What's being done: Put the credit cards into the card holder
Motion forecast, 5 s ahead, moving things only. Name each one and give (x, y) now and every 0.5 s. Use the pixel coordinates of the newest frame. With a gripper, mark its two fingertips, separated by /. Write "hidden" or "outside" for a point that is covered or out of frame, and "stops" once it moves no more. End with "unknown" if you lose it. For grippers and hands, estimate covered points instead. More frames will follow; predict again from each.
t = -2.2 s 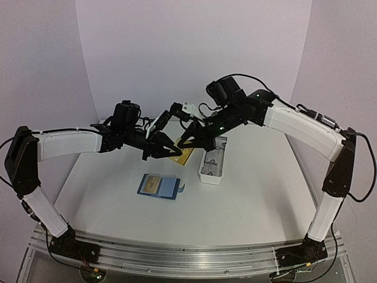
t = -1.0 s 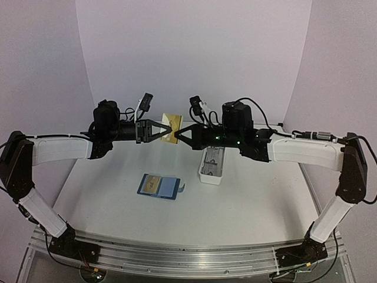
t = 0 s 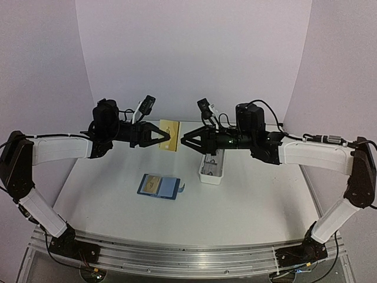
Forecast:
gold VIP card: (169, 135) (167, 132) (167, 131) (171, 129) (172, 128) (172, 127) (169, 129) (171, 137) (171, 141) (170, 145) (170, 148)
gold card with black stripe: (170, 136) (169, 133) (170, 132) (173, 130) (174, 129) (175, 127) (172, 130) (173, 138) (172, 142) (172, 145) (171, 148)
robot's left gripper: (169, 137)/(169, 137) (167, 134)/(167, 134) (169, 133)/(169, 133) (167, 131)/(166, 132) (168, 131)/(164, 135) (169, 130)/(169, 130) (166, 131)/(166, 131) (168, 139)/(168, 139) (168, 143)/(168, 142) (167, 152)/(168, 150) (167, 149)/(168, 147)
robot's right gripper: (182, 140)/(185, 137) (181, 139)/(186, 131) (169, 141)/(170, 141) (171, 141)/(171, 141) (175, 138)/(175, 138) (173, 138)/(173, 138) (173, 137)/(174, 135) (172, 131)/(172, 134) (171, 135)/(170, 143) (170, 140)/(169, 149) (169, 140)/(169, 149)

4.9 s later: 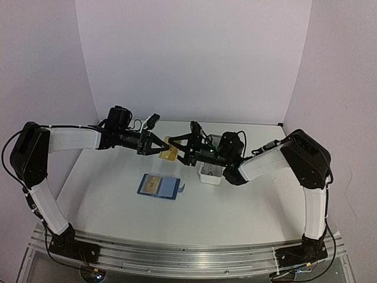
gold VIP card: (170, 149) (169, 147) (168, 146) (167, 145) (166, 141) (166, 140) (166, 140) (164, 139) (160, 136) (156, 134) (156, 134)
gold card with black stripe: (171, 149) (170, 148) (169, 147) (168, 146) (167, 142) (167, 140) (167, 141) (168, 141) (173, 139) (188, 138) (202, 150)
robot's left gripper: (167, 149)/(168, 148) (166, 147)/(166, 146) (165, 144)/(166, 144) (165, 139)/(165, 139) (163, 137)/(163, 137) (162, 136)/(162, 136) (162, 136)/(162, 136) (160, 135)/(160, 134) (155, 131)/(155, 131) (153, 130)/(153, 130) (152, 127)/(152, 127)
robot's right gripper: (169, 140)/(169, 149) (169, 141)/(169, 149) (169, 142)/(169, 149) (170, 144)/(170, 146) (170, 143)/(170, 147) (170, 146)/(170, 146) (171, 147)/(171, 147) (172, 148)/(172, 148) (177, 148)/(177, 148) (194, 140)/(194, 140) (216, 167)/(216, 167)

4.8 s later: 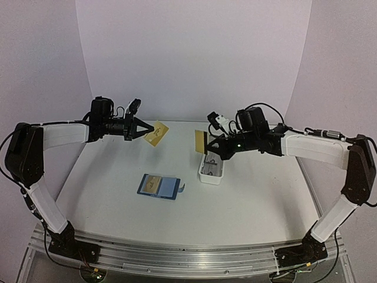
gold VIP card: (156, 134) (155, 134) (154, 134) (154, 134) (148, 155) (150, 172) (153, 174) (154, 178) (155, 180) (157, 181) (157, 183)
gold card with black stripe: (201, 142) (203, 158) hidden hidden hidden hidden hidden hidden hidden hidden hidden
robot's left gripper: (153, 129)/(153, 129) (151, 129)/(151, 129) (151, 130)/(151, 130) (151, 130)/(151, 130) (146, 148)/(146, 148) (145, 172)/(145, 172) (150, 171)/(150, 171) (151, 179)/(151, 179) (153, 176)/(153, 176) (156, 176)/(156, 176) (155, 180)/(155, 180)
robot's right gripper: (207, 148)/(207, 148) (217, 172)/(217, 172) (213, 176)/(213, 173) (214, 179)/(216, 170) (203, 131)/(215, 121) (164, 176)/(178, 179) (168, 180)/(181, 185) (168, 185)/(179, 188) stops

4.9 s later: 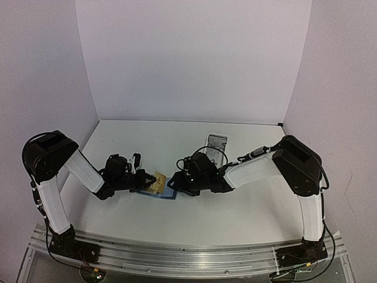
gold VIP card: (158, 182) (156, 185) (155, 188) (153, 188) (154, 188) (157, 187) (160, 187) (164, 187) stops
robot's left gripper: (155, 180)/(155, 180) (155, 182)/(155, 182) (152, 186)/(152, 186) (149, 186)/(149, 186) (151, 185)/(151, 185) (153, 184)/(153, 184) (156, 184)/(156, 184) (161, 186)/(161, 186) (163, 187)/(166, 183) (157, 185)/(161, 180) (153, 186)/(158, 181)

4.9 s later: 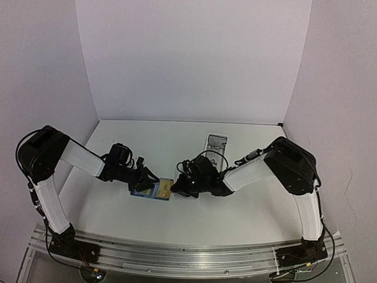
gold VIP card: (165, 189) (165, 194) (165, 197) (163, 197) (162, 198) (163, 184) (163, 170) (156, 166) (150, 167) (145, 171) (140, 176)
robot's left gripper: (154, 186)/(158, 181) (153, 187)/(158, 182) (157, 189)/(160, 187) (159, 190)/(161, 188) (159, 190)/(161, 188) (155, 174)/(156, 173) (148, 166)/(146, 167) (151, 170)/(149, 171) (151, 171)/(151, 171) (146, 171)/(146, 171) (140, 180)/(140, 180)
robot's right gripper: (171, 189)/(172, 189) (173, 193)/(173, 193) (171, 195)/(171, 195) (163, 193)/(166, 195) (164, 194)/(164, 194) (164, 180)/(164, 180) (165, 166)/(165, 166) (157, 162)/(157, 162) (153, 164)/(153, 164) (162, 178)/(175, 182) (166, 188)/(173, 191)

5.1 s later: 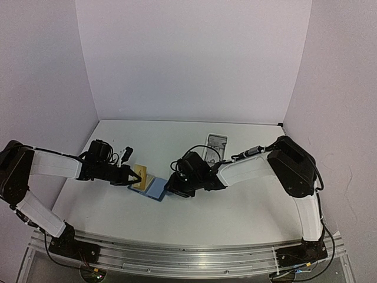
gold VIP card: (139, 177) (140, 178) (144, 185) (149, 188) (152, 190) (153, 192) (153, 193) (152, 194) (151, 196) (151, 199) (149, 200)
blue card holder: (150, 187) (151, 189) (153, 196) (154, 198) (153, 198) (153, 198) (153, 199) (152, 199) stops
robot's left gripper: (140, 180)/(140, 180) (140, 180)/(140, 180) (147, 194)/(147, 194) (151, 191)/(151, 191) (152, 193)/(152, 193) (155, 195)/(155, 195) (154, 196)/(154, 196) (153, 197)/(153, 197) (152, 201)/(152, 201) (152, 202)/(152, 202) (149, 203)/(149, 203)
robot's right gripper: (165, 188)/(173, 191) (170, 193)/(170, 193) (176, 200)/(176, 200) (178, 198)/(178, 198) stops

